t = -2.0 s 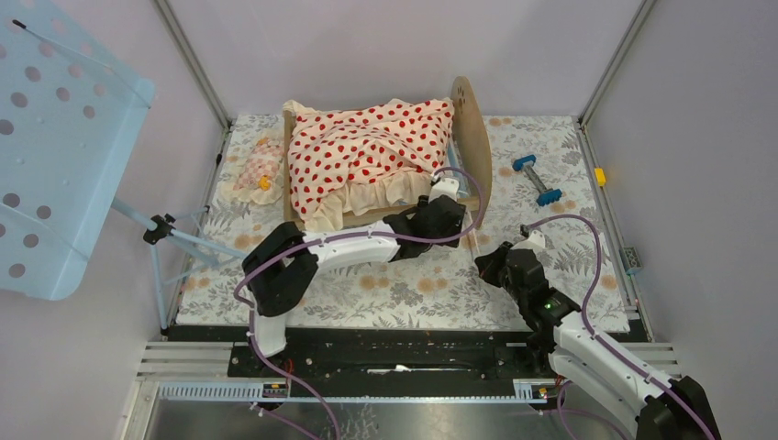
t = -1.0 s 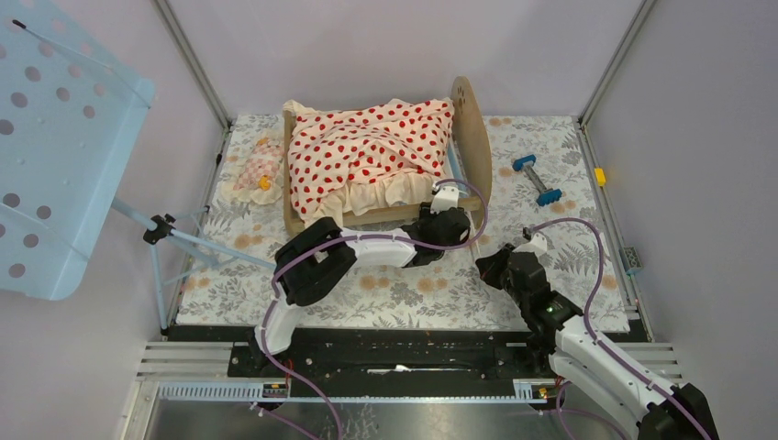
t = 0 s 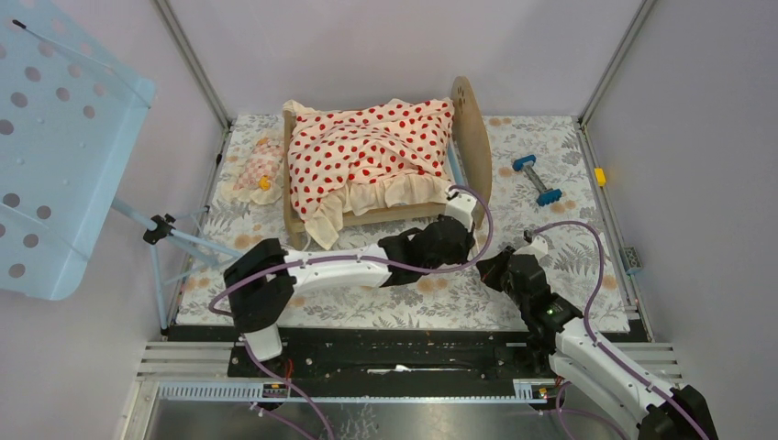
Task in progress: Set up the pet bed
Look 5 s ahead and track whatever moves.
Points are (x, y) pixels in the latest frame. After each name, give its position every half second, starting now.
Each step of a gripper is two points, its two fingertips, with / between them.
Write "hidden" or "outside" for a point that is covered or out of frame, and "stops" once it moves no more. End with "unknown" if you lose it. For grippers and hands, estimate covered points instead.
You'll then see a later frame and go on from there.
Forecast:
robot's left gripper: (472, 240)/(473, 240) (495, 220)/(496, 220) (503, 199)/(504, 199) (489, 228)/(490, 229) (485, 203)/(486, 203) (478, 224)/(478, 224) (463, 257)/(464, 258) (473, 255)/(474, 255) (486, 254)/(487, 254) (479, 261)/(480, 261) (456, 255)/(456, 256)
robot's right gripper: (478, 263)/(478, 263) (479, 264)/(479, 264) (479, 265)/(479, 265) (483, 267)/(483, 267) (486, 278)/(486, 278) (483, 281)/(483, 281) (470, 285)/(481, 293) (490, 258)/(506, 268) (507, 252)/(525, 264) (513, 253)/(531, 265) (513, 253)/(532, 265)

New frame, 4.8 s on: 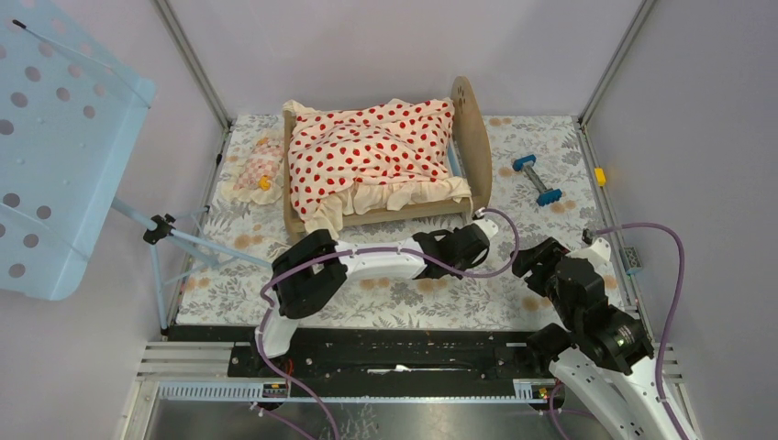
robot's left gripper: (458, 260)/(459, 261) (455, 242)/(456, 243) (462, 245)/(462, 245) (464, 257)/(465, 258) (474, 242)/(474, 243) (465, 237)/(465, 245) (461, 226)/(462, 253) (442, 224)/(452, 254) (414, 232)/(436, 254) (403, 242)/(427, 261) (401, 245)/(425, 262)
robot's right gripper: (513, 253)/(532, 265) (515, 253)/(534, 265) (539, 248)/(557, 262) (559, 246)/(578, 260) (586, 241)/(605, 256) (582, 242)/(602, 257) (580, 242)/(601, 257) (540, 233)/(567, 244) (498, 248)/(514, 253) (482, 255)/(483, 256) (474, 242)/(474, 242)

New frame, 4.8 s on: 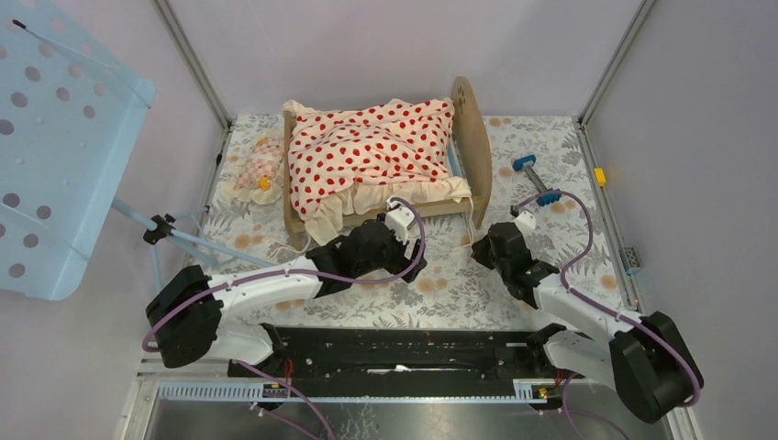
robot's right gripper: (475, 245)/(475, 245) (473, 238)/(473, 238) (468, 234)/(468, 234) (470, 232)/(470, 232) (473, 234)/(473, 234) (476, 236)/(476, 236) (480, 238)/(480, 238) (483, 238)/(483, 238) (482, 225)/(483, 225) (473, 247)/(486, 255) (473, 261)/(483, 266)

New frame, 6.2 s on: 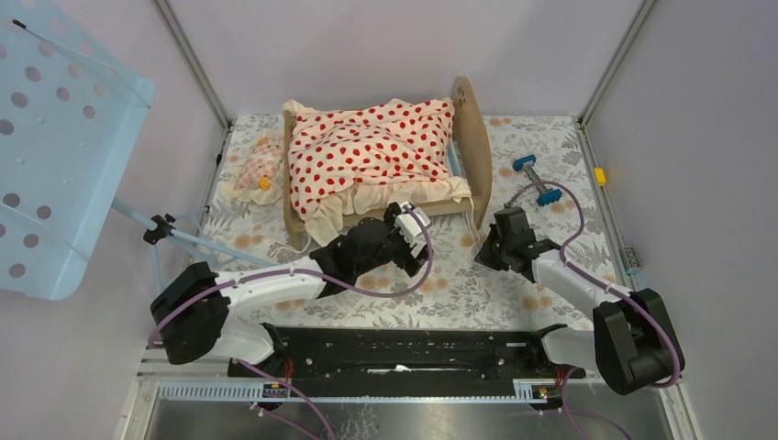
robot's left gripper: (412, 225)/(433, 252) (430, 228)/(442, 252) (455, 247)/(458, 277) (468, 242)/(470, 269) (475, 246)/(476, 264) (473, 247)/(473, 261) (471, 243)/(473, 255) (473, 248)/(473, 251) (473, 248)/(473, 249) (467, 253)/(467, 253) (462, 252)/(462, 252)
robot's right gripper: (477, 259)/(477, 259) (476, 257)/(476, 257) (476, 259)/(476, 259) (475, 259)/(475, 259) (474, 259)/(474, 259) (475, 259)/(475, 259) (474, 259)/(474, 259) (474, 259)/(474, 259) (470, 251)/(483, 256) (477, 241)/(495, 248) (473, 245)/(486, 252)

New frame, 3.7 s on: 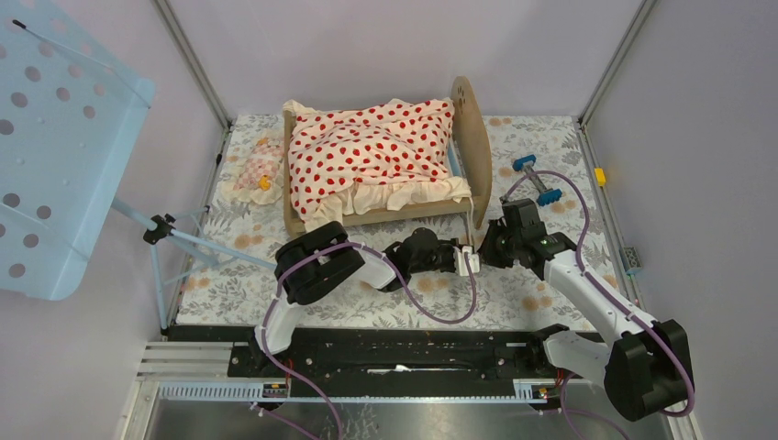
robot's left gripper: (473, 249)/(473, 250) (473, 245)/(474, 245) (463, 255)/(463, 255) (458, 254)/(458, 254) (455, 253)/(455, 253) (455, 252)/(455, 252) (455, 251)/(455, 251) (459, 239)/(459, 239) (469, 232)/(469, 233) (463, 237)/(464, 238) (463, 237)/(463, 237)
robot's right gripper: (474, 259)/(474, 259) (475, 244)/(493, 250) (475, 245)/(492, 254) (470, 246)/(481, 253) (460, 240)/(469, 248) (457, 242)/(466, 249) (458, 242)/(461, 244) (468, 239)/(468, 239) (477, 235)/(477, 235) (474, 229)/(475, 229) (469, 223)/(471, 225)

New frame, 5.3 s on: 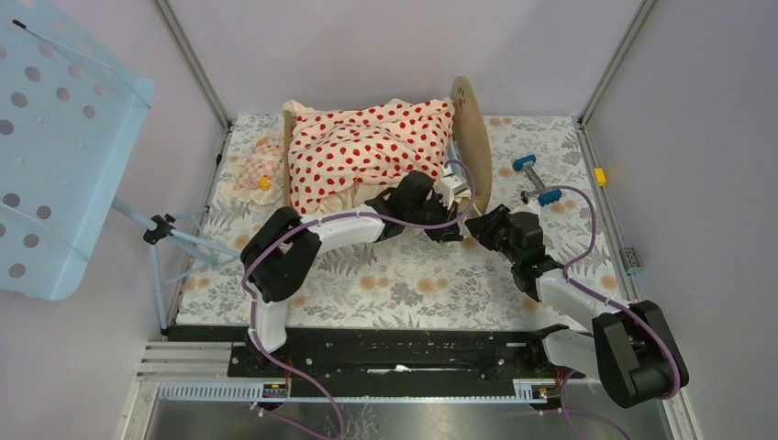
robot's left gripper: (462, 237)/(462, 237) (458, 241)/(459, 242) (457, 242)/(458, 243) (465, 228)/(466, 228) (466, 223)/(466, 223) (469, 225)/(470, 225) stops
robot's right gripper: (467, 221)/(471, 224) (467, 219)/(471, 222) (469, 218)/(470, 219) (471, 218)/(472, 218) (474, 222)/(474, 222) (476, 224)/(476, 224) (477, 224)/(477, 224) (473, 225)/(474, 225) (466, 221)/(468, 220) (484, 218)/(492, 219) (474, 221)/(485, 220)

